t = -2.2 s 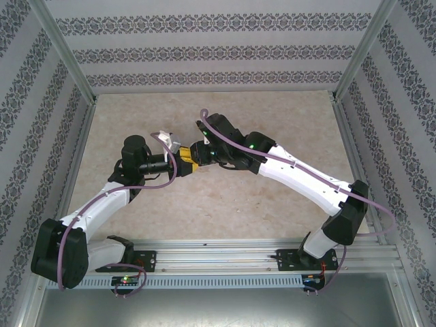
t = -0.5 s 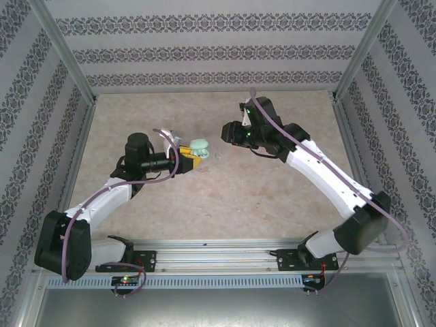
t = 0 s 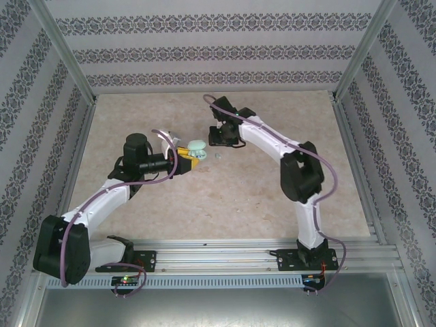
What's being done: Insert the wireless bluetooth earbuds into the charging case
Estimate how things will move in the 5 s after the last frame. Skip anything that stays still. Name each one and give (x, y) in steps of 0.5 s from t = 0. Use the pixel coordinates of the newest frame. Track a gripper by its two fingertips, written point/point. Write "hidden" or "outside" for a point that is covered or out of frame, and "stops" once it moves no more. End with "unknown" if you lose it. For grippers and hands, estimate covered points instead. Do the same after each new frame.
robot's right gripper: (213, 143)/(220, 143) (210, 151)/(216, 150) (214, 157)/(220, 155) (214, 157)/(220, 155) (219, 156)/(223, 155) (223, 153)/(226, 153) (227, 149)/(230, 149) (224, 147)/(226, 146) (210, 153)/(213, 151) (209, 153)/(211, 152) (209, 157)/(211, 156)

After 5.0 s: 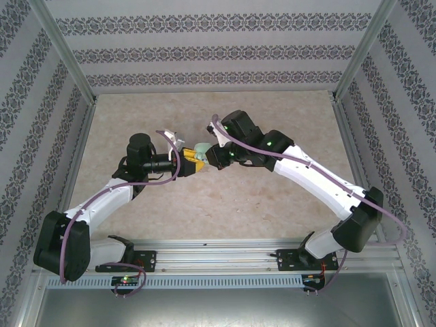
robot's left gripper: (201, 157)/(203, 162) (201, 159)/(203, 163) (201, 159)/(203, 163) (201, 158)/(203, 163) (201, 158)/(203, 163) (202, 157)/(203, 162) (202, 155)/(203, 161) (202, 155)/(203, 160) (202, 153)/(204, 158) (204, 150)/(206, 155) (207, 146)/(209, 150)
robot's right gripper: (209, 157)/(211, 156) (208, 158)/(210, 156) (207, 158)/(211, 156) (206, 158)/(211, 156) (205, 158)/(211, 155) (215, 144)/(222, 142) (209, 135)/(215, 135) (204, 137)/(211, 137) (212, 139)/(219, 142) (209, 143)/(216, 149) (205, 141)/(210, 148)

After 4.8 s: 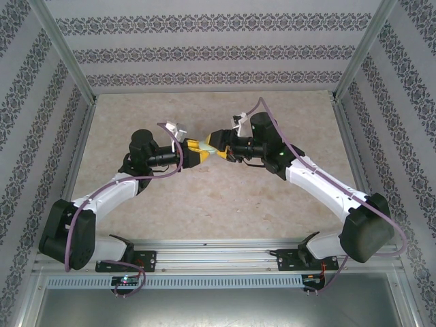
mint green charging case: (208, 146) (208, 147) (208, 148) (204, 156) (199, 162) stops
robot's left gripper: (206, 147)/(207, 152) (207, 146)/(209, 151) (205, 146)/(209, 158) (186, 145)/(198, 158) (155, 159)/(171, 165) (151, 165)/(167, 170) (152, 167)/(168, 172) (150, 162)/(171, 168) (141, 144)/(165, 151) (134, 159)/(158, 165) (135, 156)/(158, 161)
robot's right gripper: (206, 143)/(212, 149) (206, 142)/(209, 147) (205, 145)/(207, 148) (210, 147)/(213, 150) (193, 163)/(197, 165) (189, 163)/(193, 165) (193, 163)/(203, 166) (210, 146)/(233, 145) (269, 155)/(295, 154) (289, 150)/(313, 154) (287, 146)/(311, 148)

